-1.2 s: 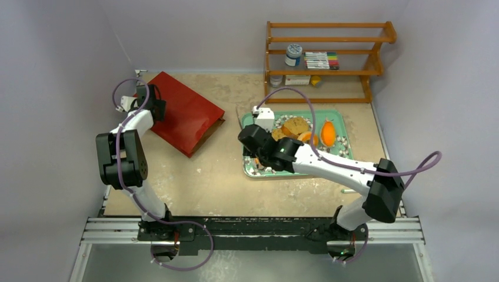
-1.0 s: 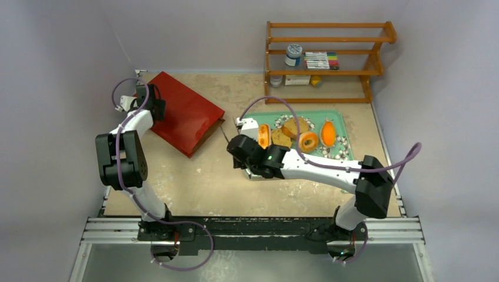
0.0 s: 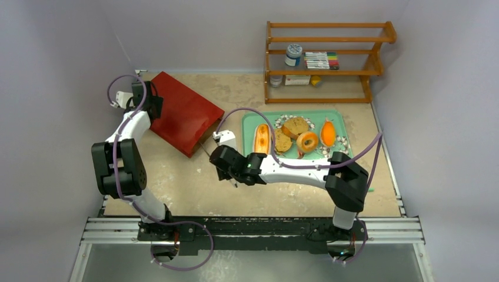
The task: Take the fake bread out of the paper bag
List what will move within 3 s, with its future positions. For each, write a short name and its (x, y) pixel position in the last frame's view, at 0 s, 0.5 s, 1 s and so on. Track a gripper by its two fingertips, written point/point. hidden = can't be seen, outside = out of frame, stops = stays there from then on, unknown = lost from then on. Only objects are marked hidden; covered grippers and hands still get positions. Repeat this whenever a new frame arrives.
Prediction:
metal tongs: (218, 160) (212, 156) (208, 152) (204, 148) stops
robot's left gripper: (159, 109)/(160, 102) (159, 111)/(160, 104) (158, 109)/(159, 102) (157, 111)/(158, 103) (155, 114)/(156, 107) (165, 105)/(169, 97) (157, 121)/(164, 115)
robot's right gripper: (220, 170)/(228, 167) (219, 167)/(227, 164) (213, 159)/(221, 156) (201, 153)/(211, 149) (202, 155)/(222, 148) (244, 117)/(268, 116) (353, 109)/(374, 124)

